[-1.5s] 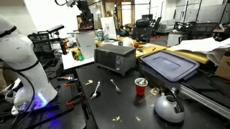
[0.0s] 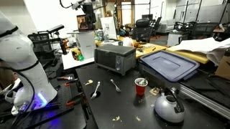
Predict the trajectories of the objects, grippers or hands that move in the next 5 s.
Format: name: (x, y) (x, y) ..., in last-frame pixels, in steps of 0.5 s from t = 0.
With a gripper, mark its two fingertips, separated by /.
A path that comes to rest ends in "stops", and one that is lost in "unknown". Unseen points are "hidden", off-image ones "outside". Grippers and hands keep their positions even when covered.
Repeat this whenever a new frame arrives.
gripper: (95, 29)/(90, 29) (100, 37)/(95, 36) (104, 45)/(100, 44) (109, 53)/(103, 52) (113, 56)/(106, 56) (116, 57)/(109, 58) (120, 58)/(113, 59) (121, 57)/(114, 58) (121, 58)/(114, 59) (123, 60)/(115, 62) (124, 60)/(117, 63)

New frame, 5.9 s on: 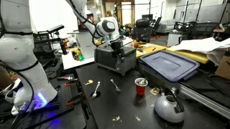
gripper: (122, 62)/(117, 63) (123, 63)/(118, 62) (125, 64)/(120, 62) (127, 60)/(122, 58) (125, 52)/(122, 50) (123, 47)/(121, 45) (121, 45)/(120, 43) (119, 44)/(120, 42) (120, 44)/(123, 43) (124, 46)/(127, 44) (124, 47)/(128, 46)

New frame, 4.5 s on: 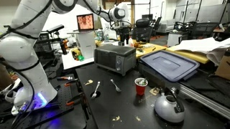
gripper: (124, 46)/(127, 44) (124, 47)/(128, 46) (124, 48)/(129, 47) (124, 48)/(129, 47) (124, 48)/(129, 47) (125, 48)/(129, 47) (124, 47)/(128, 47) (123, 47)/(128, 47) (123, 47)/(128, 47) (121, 47)/(126, 48) (119, 49)/(124, 49)

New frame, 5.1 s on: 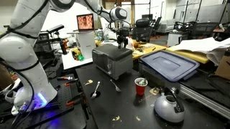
gripper: (120, 49)/(124, 49) (120, 47)/(122, 46) (117, 44)/(118, 43) (114, 43)/(114, 41) (111, 46)/(111, 44) (110, 49)/(110, 47) (111, 51)/(109, 50) (111, 54)/(107, 52) (110, 56)/(104, 55) (109, 59)/(103, 58) (109, 62)/(102, 61)

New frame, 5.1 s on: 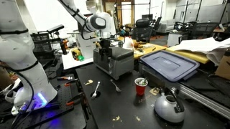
gripper: (109, 62)/(102, 61) (109, 64)/(103, 63) (109, 66)/(107, 66) (110, 66)/(109, 66) (113, 65)/(108, 64) (113, 65)/(107, 64) (110, 67)/(108, 67) (110, 67)/(109, 67) (110, 67)/(109, 67) (110, 67)/(109, 66) (111, 68)/(108, 64)

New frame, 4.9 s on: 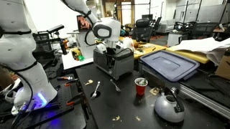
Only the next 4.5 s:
gripper: (110, 68)/(108, 65) (112, 65)/(108, 61) (111, 65)/(107, 61) (110, 67)/(107, 62) (109, 66)/(106, 61) (106, 68)/(104, 64) (106, 66)/(105, 66) (109, 67)/(105, 63) (111, 68)/(106, 63) (110, 68)/(108, 66)

